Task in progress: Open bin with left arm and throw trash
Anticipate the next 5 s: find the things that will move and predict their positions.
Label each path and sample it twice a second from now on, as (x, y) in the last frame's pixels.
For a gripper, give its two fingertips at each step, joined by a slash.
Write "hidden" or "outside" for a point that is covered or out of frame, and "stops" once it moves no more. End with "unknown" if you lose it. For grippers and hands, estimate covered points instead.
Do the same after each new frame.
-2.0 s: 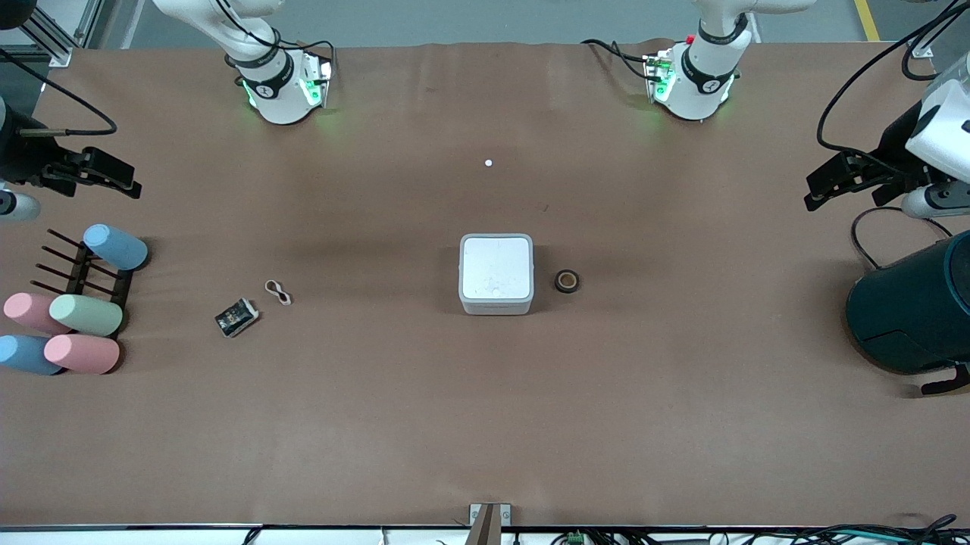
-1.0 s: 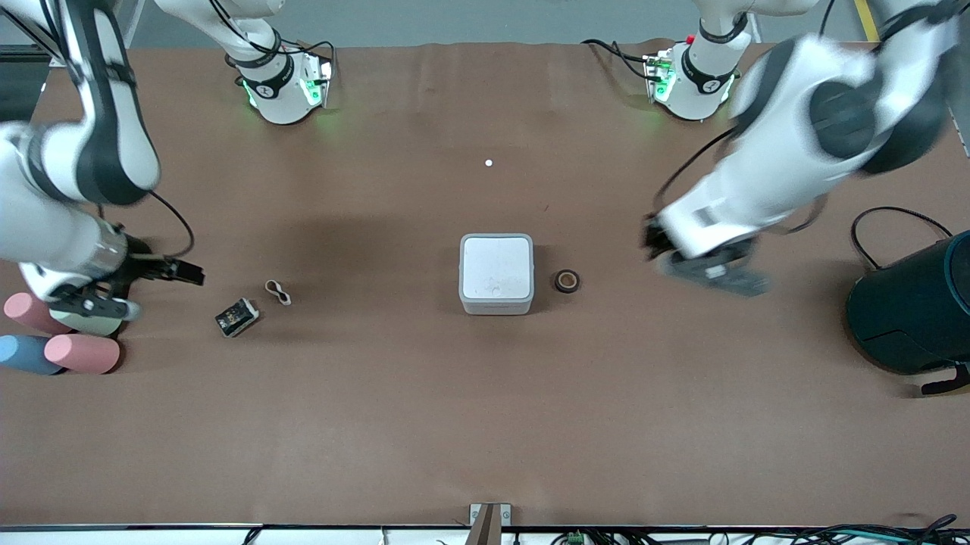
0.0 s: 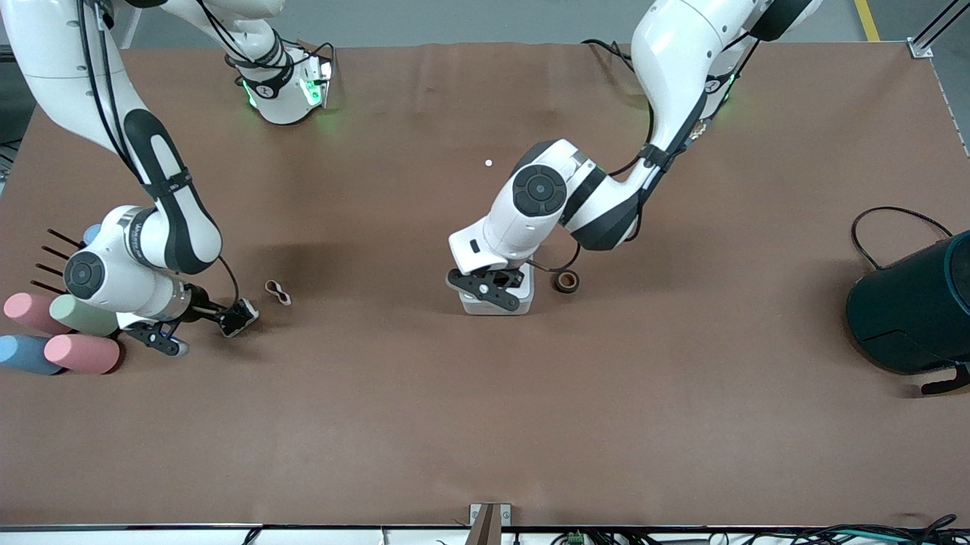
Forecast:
small black box: (236, 316) (238, 318) (242, 316) (304, 315) (410, 308) (469, 287) (484, 272) stops
robot's left gripper: (479, 282)/(479, 283) (486, 288)/(487, 288) (508, 285)/(509, 286) (570, 293)/(578, 297) (560, 288)/(583, 300) (567, 283)/(590, 293) (567, 283)/(589, 293) (564, 282)/(586, 292) (566, 279)/(587, 289) (573, 284)/(578, 286) (575, 286)/(581, 289)
robot's right gripper: (212, 307)/(242, 322) (222, 312)/(250, 328) (241, 317)/(252, 323) (273, 329)/(282, 337) (409, 306)/(418, 317) (470, 292)/(480, 300) (474, 271)/(486, 278) (463, 265)/(496, 283) (418, 279)/(452, 304) (289, 291)/(329, 306) (255, 302)/(294, 304)

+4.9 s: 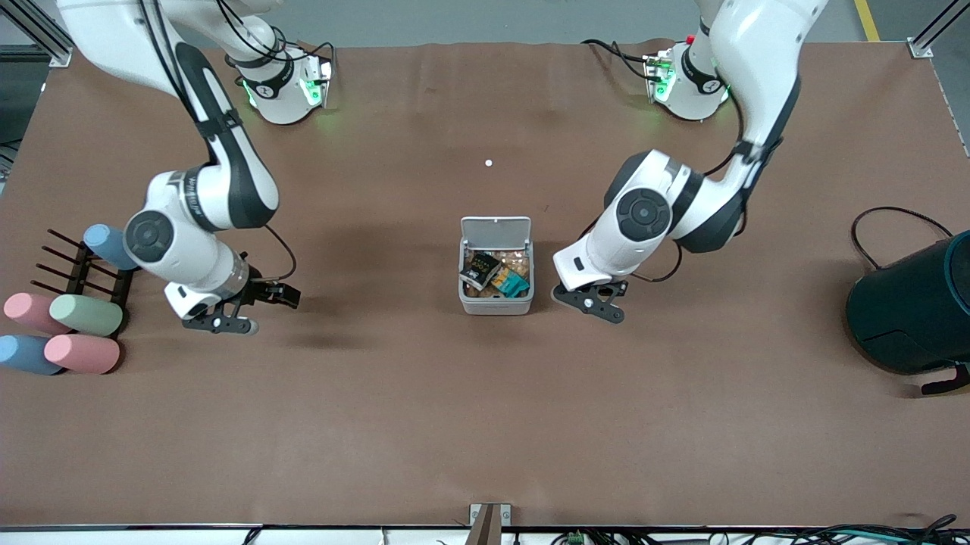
white looped strip: hidden (277, 292) (277, 292) (277, 292) (297, 290) (319, 289) (364, 284) (436, 276) (492, 270) (497, 270) (500, 271)
robot's left gripper: (577, 288)/(583, 290) (540, 272)/(546, 274) (522, 272)/(529, 274) (516, 272)/(546, 281) (583, 304)/(632, 310) (711, 309)/(765, 303) (782, 237)/(843, 226) (812, 214)/(875, 205) (812, 207)/(874, 198) (818, 213)/(882, 208) (820, 213)/(884, 209)
robot's right gripper: (253, 301)/(293, 305) (257, 299)/(296, 297) (259, 301)/(297, 296) (264, 299)/(297, 294) (275, 295)/(282, 294) (284, 293)/(286, 294) (383, 285)/(386, 287) (466, 293)/(468, 294) (488, 276)/(491, 278) (479, 260)/(495, 270) (455, 262)/(476, 277)

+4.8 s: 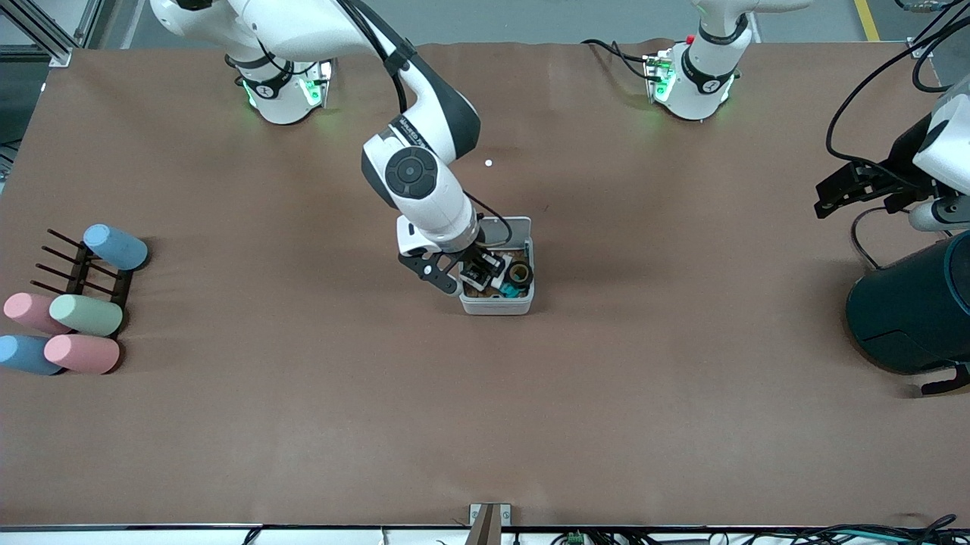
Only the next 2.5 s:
robot's right gripper: (472, 260)/(493, 273) (379, 253)/(402, 271) (201, 199)/(233, 212) (64, 114)/(119, 117) (59, 131)/(119, 133) (65, 165)/(124, 167)

